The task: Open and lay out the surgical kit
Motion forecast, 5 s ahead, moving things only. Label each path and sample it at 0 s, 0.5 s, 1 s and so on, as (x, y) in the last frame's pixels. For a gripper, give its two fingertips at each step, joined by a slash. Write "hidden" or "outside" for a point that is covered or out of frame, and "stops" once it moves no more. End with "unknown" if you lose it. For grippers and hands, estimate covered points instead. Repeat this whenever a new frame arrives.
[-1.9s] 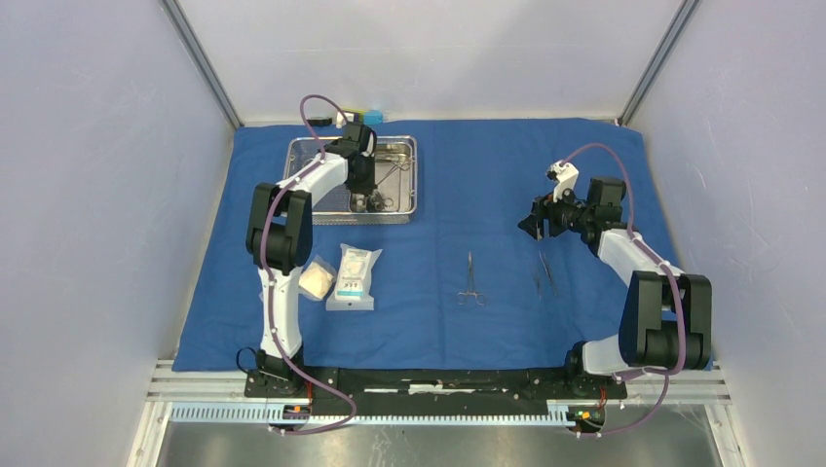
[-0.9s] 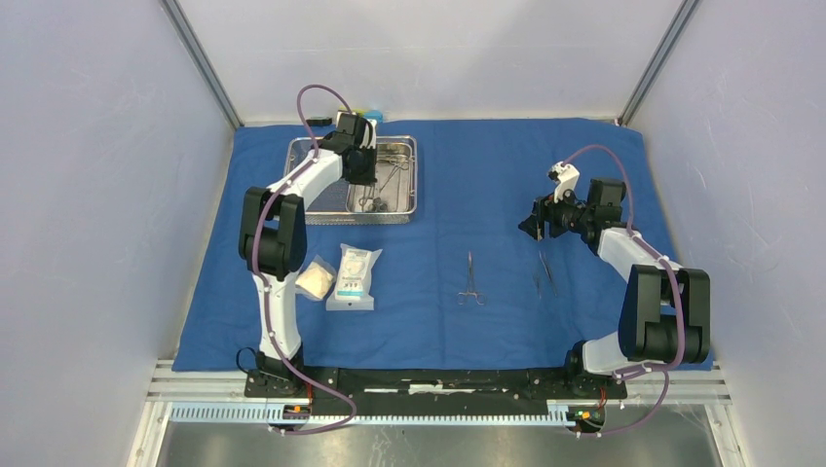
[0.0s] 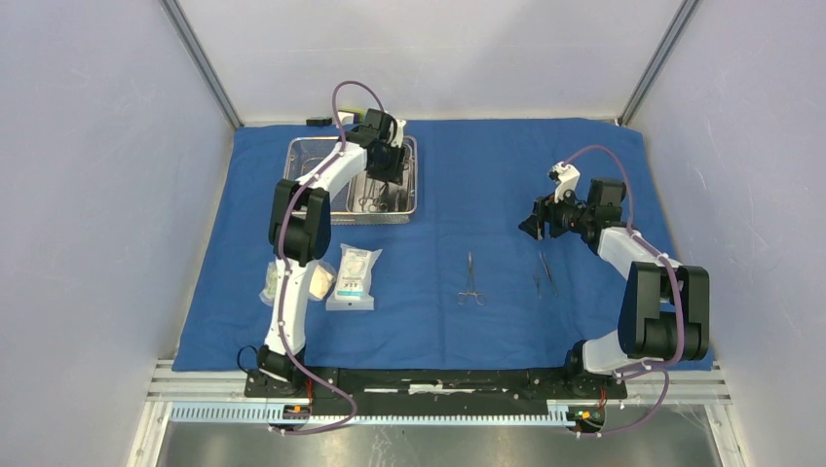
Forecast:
robot's left gripper: (388, 181)/(401, 183) (386, 185)/(395, 187) (372, 182)/(389, 186) (363, 195)/(380, 198) (368, 194)/(373, 196) (367, 191)/(370, 192) (373, 185)/(373, 185) (373, 173)/(378, 175) (376, 178)/(385, 180) (378, 182)/(380, 182) (377, 180)/(377, 180)

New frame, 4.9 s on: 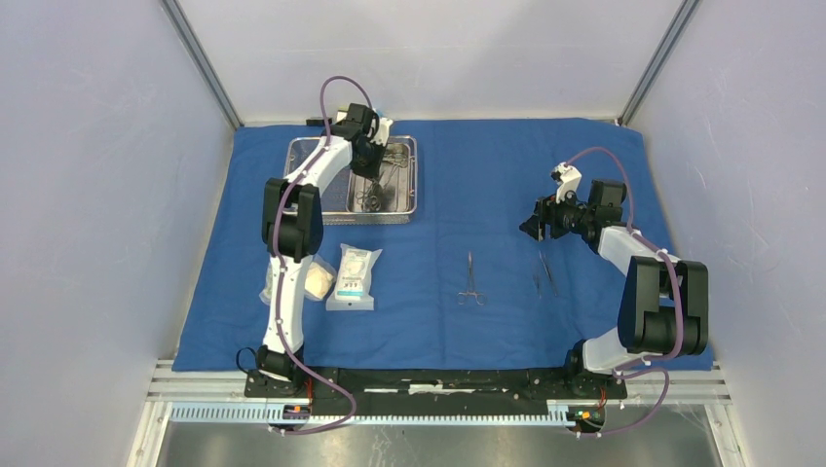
steel ring-handled forceps: (370, 188) (370, 188) (373, 176) (381, 177) (413, 217) (427, 229) (428, 254) stops
robot's left gripper: (377, 180)/(377, 180) (378, 179)/(378, 179) (380, 159)/(381, 159) (386, 165)/(387, 165) (421, 207)/(421, 207) (436, 221)/(436, 221) (435, 233)/(435, 233) (427, 241)/(434, 245) (424, 250)/(436, 257) (425, 253)/(433, 258) (426, 253)/(429, 255)
robot's right gripper: (521, 226)/(538, 218) (521, 222)/(538, 214) (504, 213)/(521, 202) (471, 189)/(487, 178) (452, 194)/(466, 184) (453, 211)/(464, 205) (473, 201)/(486, 196) (491, 212)/(508, 202) (494, 232)/(510, 219) (498, 233)/(515, 221) (500, 233)/(517, 222)

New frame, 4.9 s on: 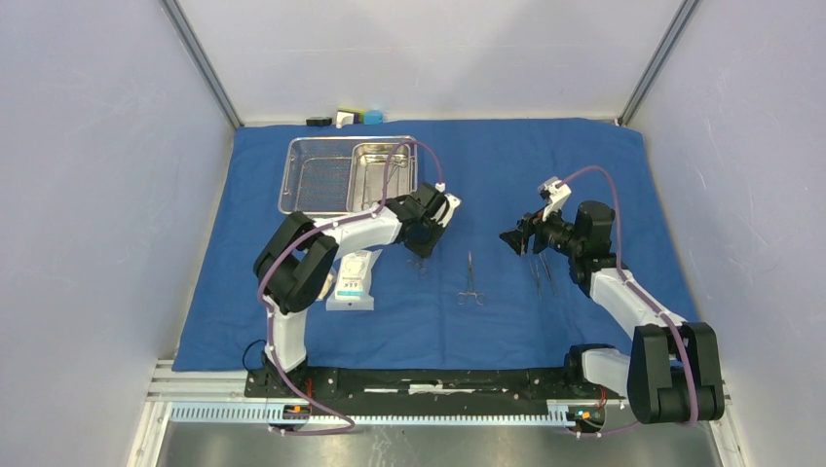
steel ring-handled forceps: (425, 252) (425, 250) (425, 249) (429, 256) (437, 279) (441, 283) stops
robot's left gripper: (426, 253)/(430, 255) (426, 253)/(428, 254) (428, 249)/(430, 250) (431, 258)/(433, 258) (439, 282)/(441, 283) (442, 283)/(444, 283) (442, 281)/(444, 281) (441, 283)/(443, 283) (442, 283)/(443, 283) (440, 283)/(446, 282) (431, 267)/(455, 266)
robot's right gripper: (500, 233)/(517, 222) (500, 234)/(517, 222) (501, 233)/(517, 222) (503, 233)/(520, 221) (508, 231)/(526, 219) (511, 231)/(530, 219) stops

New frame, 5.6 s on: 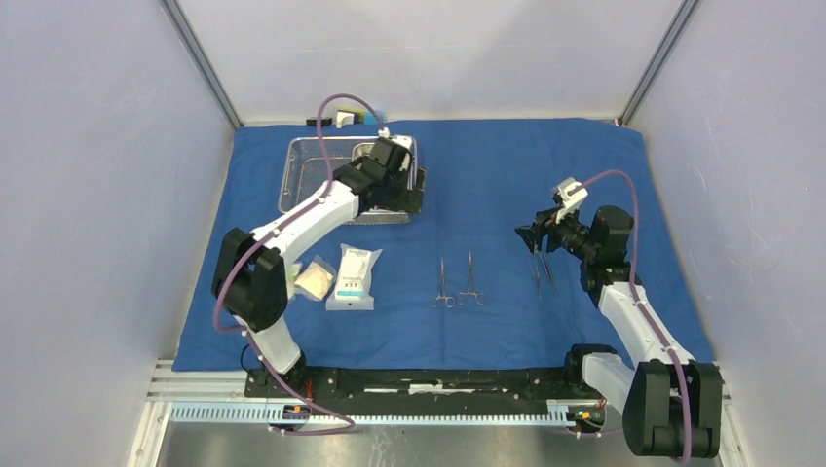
steel surgical scissors: hidden hidden (381, 188) (381, 188) (381, 188) (381, 188) (382, 189) (385, 189) (387, 190) (388, 190) (399, 190)
robot's left gripper: (384, 201)/(417, 206) (376, 191)/(404, 198) (371, 168)/(393, 170) (371, 171)/(393, 174) (362, 170)/(385, 172) (359, 180)/(380, 182) (365, 185)/(376, 186) (366, 179)/(382, 180) (361, 199)/(380, 202) (367, 203)/(371, 204) (370, 189)/(370, 189)

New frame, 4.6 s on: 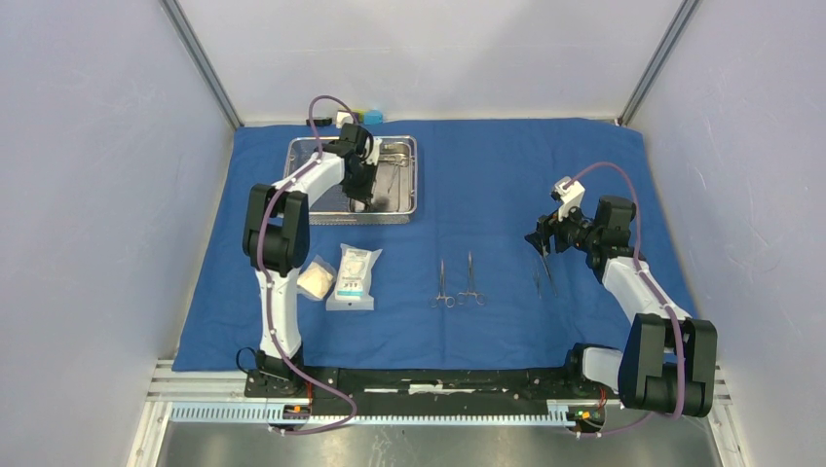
steel surgical scissors: (388, 190) (400, 190) (401, 190) (399, 190) (395, 191) (390, 190) (384, 189) (378, 188) (374, 183) (375, 178) (382, 177)
robot's left gripper: (369, 202)/(369, 202) (371, 187)/(371, 187) (390, 177)/(403, 179) (395, 178)/(408, 182) (392, 179)/(396, 180) (389, 178)/(389, 178) (386, 178)/(387, 178) (383, 163)/(383, 163) (380, 156)/(380, 156) (378, 154)/(379, 154) (384, 145)/(384, 145)
robot's right gripper: (526, 235)/(545, 221) (526, 235)/(545, 221) (526, 235)/(545, 221) (526, 235)/(545, 221) (526, 235)/(545, 221) (526, 235)/(545, 221) (526, 235)/(545, 221) (525, 233)/(544, 220) (486, 205)/(503, 188) (419, 178)/(432, 164) (399, 173)/(412, 161)

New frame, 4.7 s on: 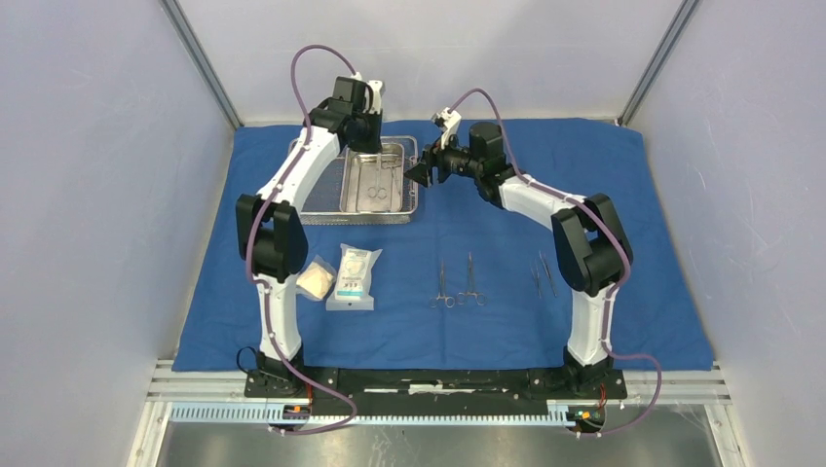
steel surgical scissors: (377, 175) (386, 178) (393, 180) (396, 181) (396, 181) (402, 183) (420, 191) (430, 197) (434, 201) stops
robot's left gripper: (380, 150)/(380, 150) (387, 149)/(387, 149) (391, 157)/(391, 157) (392, 153)/(392, 153) (391, 154)/(392, 154) (370, 139)/(394, 138) (391, 166)/(406, 170) (408, 172)/(430, 175) (414, 182)/(436, 182) (427, 188)/(440, 188) (438, 190)/(443, 190)
robot's right gripper: (405, 173)/(418, 160) (396, 175)/(408, 163) (392, 178)/(403, 169) (389, 179)/(393, 176) (393, 176)/(393, 176) (397, 179)/(397, 179) (419, 188)/(419, 188) (431, 197)/(431, 197) stops

